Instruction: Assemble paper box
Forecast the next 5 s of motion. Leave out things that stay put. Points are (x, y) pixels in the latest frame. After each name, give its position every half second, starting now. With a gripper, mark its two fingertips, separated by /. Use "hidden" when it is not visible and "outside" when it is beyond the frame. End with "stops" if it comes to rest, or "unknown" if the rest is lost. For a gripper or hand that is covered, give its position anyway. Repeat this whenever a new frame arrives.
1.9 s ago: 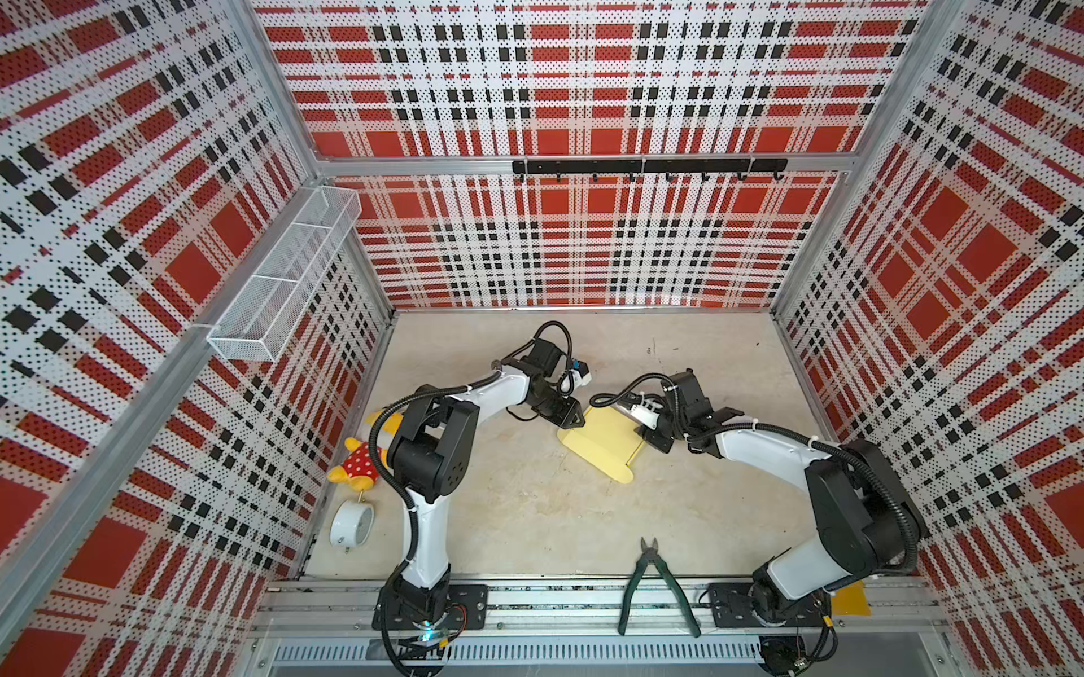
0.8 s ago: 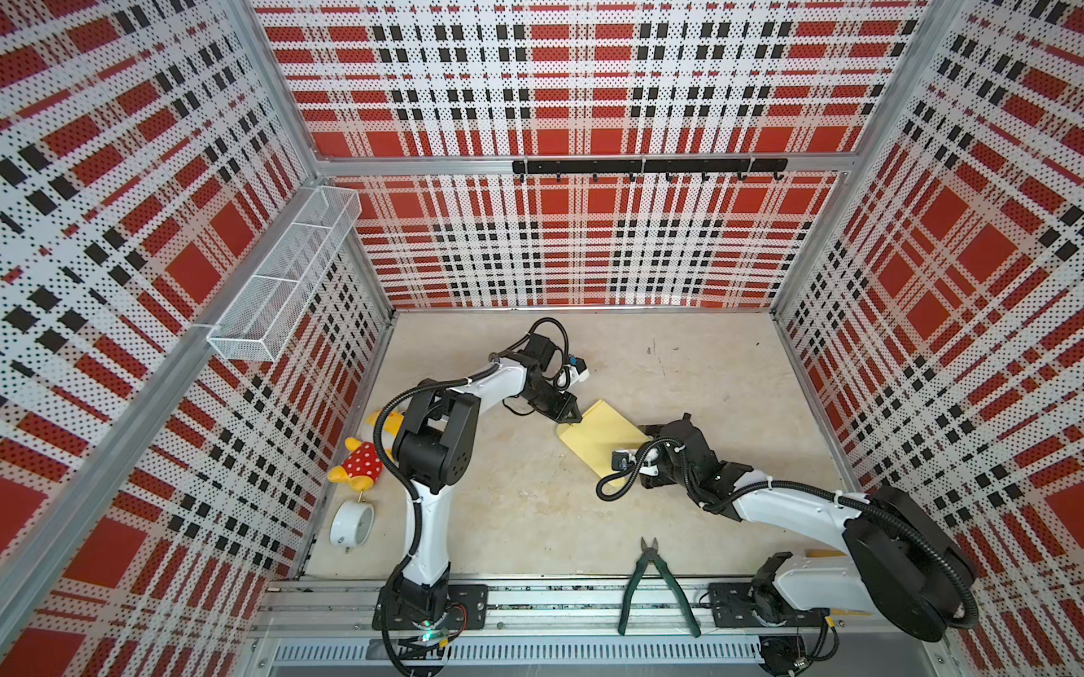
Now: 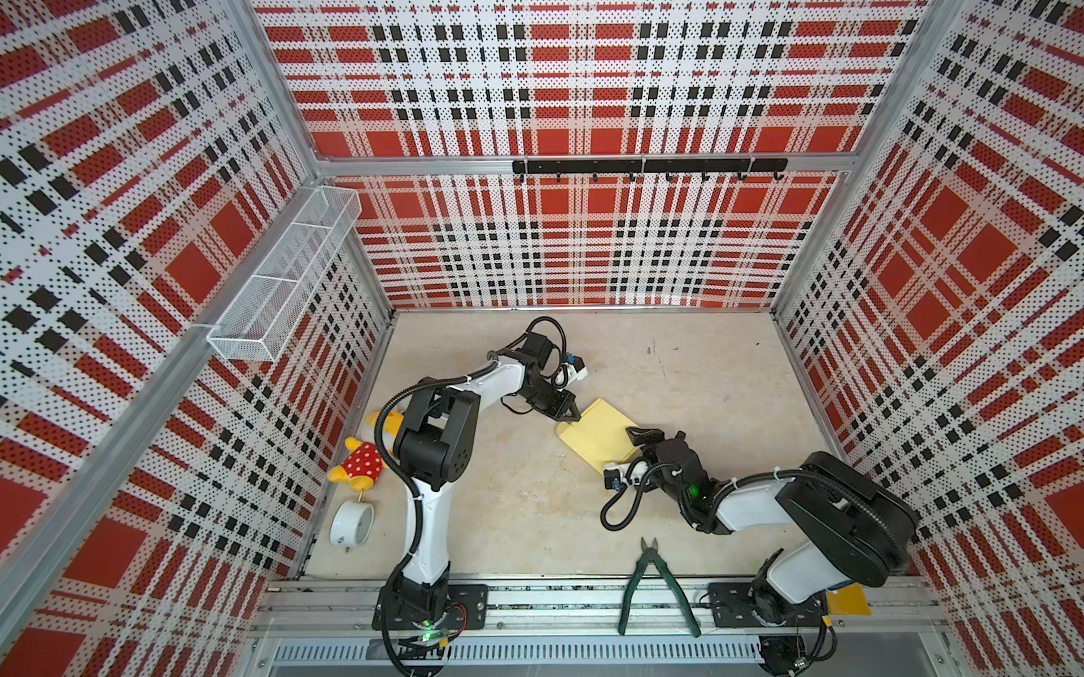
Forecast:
yellow paper box: (601, 437) (603, 433) (594, 430) (572, 435) (563, 441) stops
robot's left gripper: (577, 418)/(579, 419) (576, 416)/(580, 418) (548, 362)/(558, 370) (553, 378)/(556, 410) (550, 407)/(541, 448) (551, 422)/(542, 457) (549, 435)/(543, 467) (549, 437)/(545, 458) (546, 436)/(544, 454) (551, 433)/(550, 450) (554, 433)/(554, 449)
robot's right gripper: (630, 461)/(629, 430) (626, 451)/(626, 433) (613, 450)/(617, 433) (587, 454)/(593, 434) (580, 462)/(585, 444) (577, 472)/(581, 454) (577, 468)/(580, 450) (577, 470)/(582, 449) (587, 469)/(594, 443) (606, 422)/(614, 408) (606, 432)/(612, 427)

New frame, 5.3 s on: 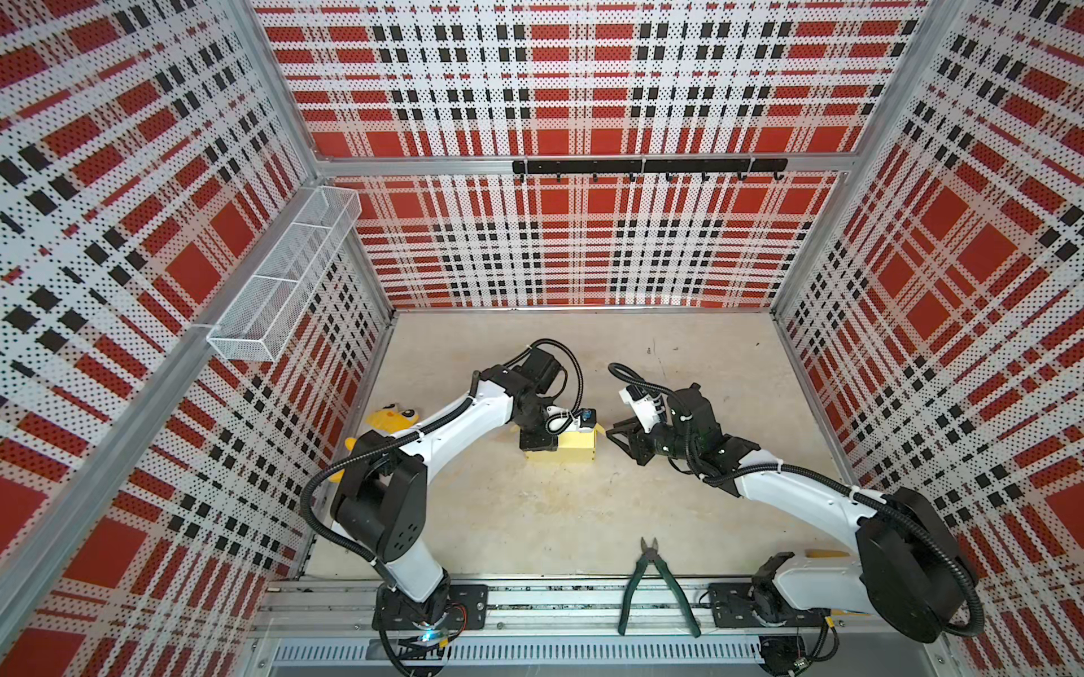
yellow paper box: (561, 443) (565, 434) (569, 426) (571, 423) (572, 421) (572, 419) (572, 418) (570, 417) (565, 418) stops
robot's left gripper: (554, 433)/(554, 449) (558, 426)/(560, 442) (560, 417)/(564, 432) (561, 415)/(566, 430) (563, 414)/(567, 429) (563, 413)/(568, 428) (564, 412)/(569, 426) (563, 410)/(569, 425) (559, 407)/(568, 427) (557, 403)/(570, 431) (520, 382)/(541, 406)
robot's right gripper: (606, 434)/(613, 428) (602, 424)/(609, 420) (604, 403)/(612, 398) (600, 404)/(604, 401) (599, 403)/(604, 401) (601, 401)/(603, 401) (601, 399)/(602, 399) (600, 397)/(600, 397) (594, 391)/(595, 391) stops

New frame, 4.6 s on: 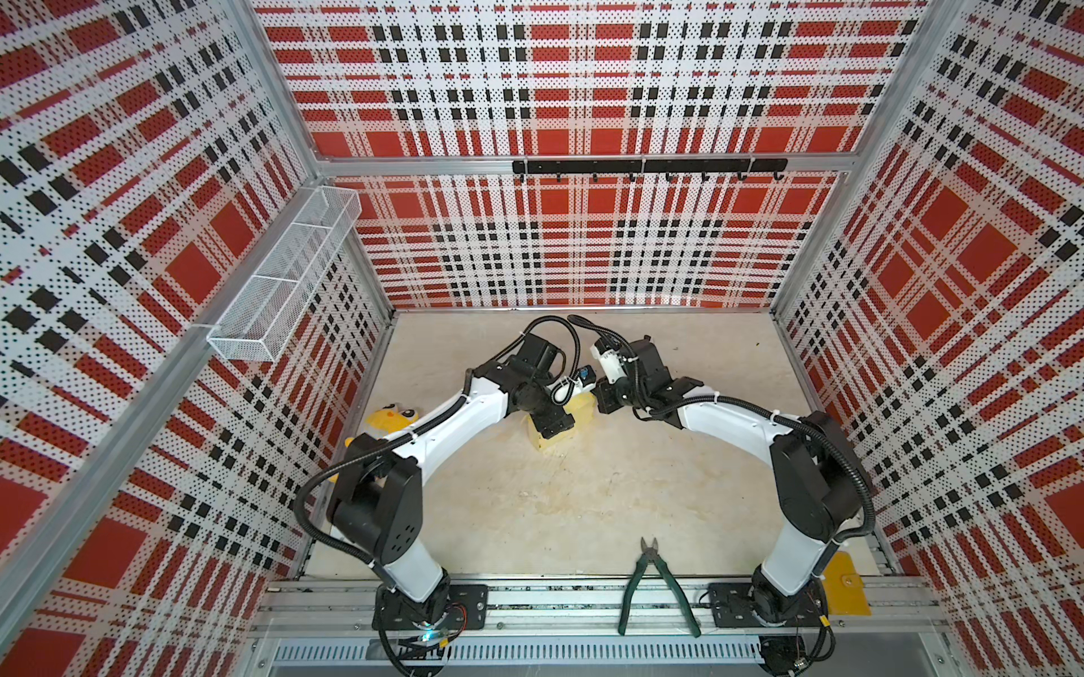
robot's left gripper: (557, 397)/(571, 427) (510, 387)/(531, 407) (501, 400)/(518, 415) (495, 403)/(511, 414) (504, 409)/(510, 414) (510, 407)/(511, 407) (515, 407)/(516, 407) (517, 404)/(519, 405) (519, 404)/(521, 404) stops

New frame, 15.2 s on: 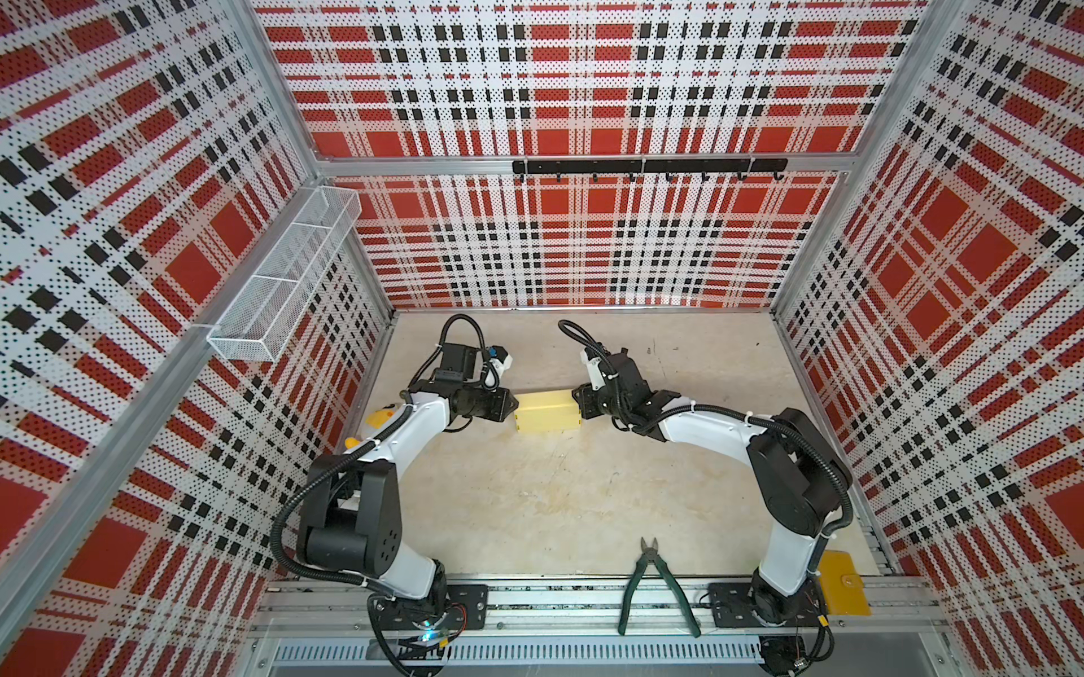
yellow paper box: (549, 410) (549, 410) (549, 412) (549, 413) (549, 413) (547, 419) (544, 434) (545, 442) (546, 442) (568, 435) (594, 430)
robot's left gripper: (508, 404)/(515, 405) (514, 404)/(516, 405) (514, 403)/(517, 404) (515, 404)/(517, 405) (514, 403)/(517, 404) (513, 414)/(518, 415) (490, 407)/(500, 411) (489, 426)/(505, 424) (501, 445)/(516, 438) (529, 440)/(543, 436) (565, 429)/(580, 426)
robot's right gripper: (573, 394)/(580, 392) (576, 398)/(583, 396) (579, 405)/(587, 402) (578, 407)/(585, 405) (580, 409)/(586, 407) (578, 412)/(585, 410) (587, 464)/(595, 460) (596, 455)/(606, 451) (584, 424)/(593, 422) (585, 431)/(594, 430) (620, 430)/(629, 430)

